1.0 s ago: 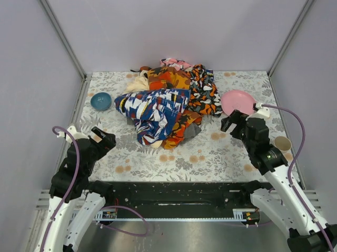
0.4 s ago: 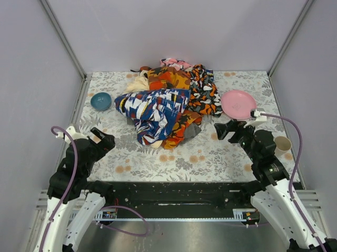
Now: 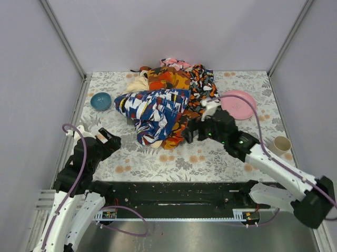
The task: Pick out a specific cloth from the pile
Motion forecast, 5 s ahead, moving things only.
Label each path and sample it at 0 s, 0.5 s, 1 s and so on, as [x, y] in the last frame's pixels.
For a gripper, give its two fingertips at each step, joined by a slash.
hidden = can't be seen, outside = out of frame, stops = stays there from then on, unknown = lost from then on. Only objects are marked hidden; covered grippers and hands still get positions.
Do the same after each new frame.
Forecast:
grey cloth: [163, 122] [163, 122] [163, 122] [163, 122] [163, 122] [163, 122] [163, 122] [164, 122] [161, 121] [115, 145] [110, 142]
blue, white and red patterned cloth: [153, 111] [153, 111] [152, 111] [150, 108] [156, 90] [167, 73] [172, 75] [174, 72] [176, 74] [174, 84] [174, 84]
orange camouflage cloth: [173, 102] [173, 102] [173, 102] [171, 100] [175, 98] [184, 100] [184, 100] [185, 101] [185, 104] [184, 109] [184, 109]
cream cloth: [144, 102] [144, 102] [144, 102] [145, 101] [149, 95] [152, 88] [151, 85] [151, 85] [151, 86] [149, 90] [149, 90]
black, orange and white spotted cloth: [203, 92] [203, 92] [203, 92] [203, 92] [203, 94] [204, 96] [205, 97] stops
left gripper: [102, 130]/[120, 140] [102, 130]/[120, 139] [101, 131]/[120, 139] [101, 130]/[120, 139] [108, 124]/[124, 136] [131, 115]/[141, 129] [155, 114]/[162, 126] [151, 129]/[166, 129] [145, 109]/[148, 113] [96, 131]/[99, 136] [111, 128]/[113, 133]
right gripper: [184, 138]/[192, 141] [165, 134]/[173, 138] [151, 131]/[160, 132] [157, 124]/[160, 126] [168, 97]/[171, 98] [186, 72]/[189, 73] [195, 76]/[198, 79] [202, 75]/[208, 83] [223, 115]/[233, 123] [231, 128]/[241, 136] [230, 129]/[240, 137]

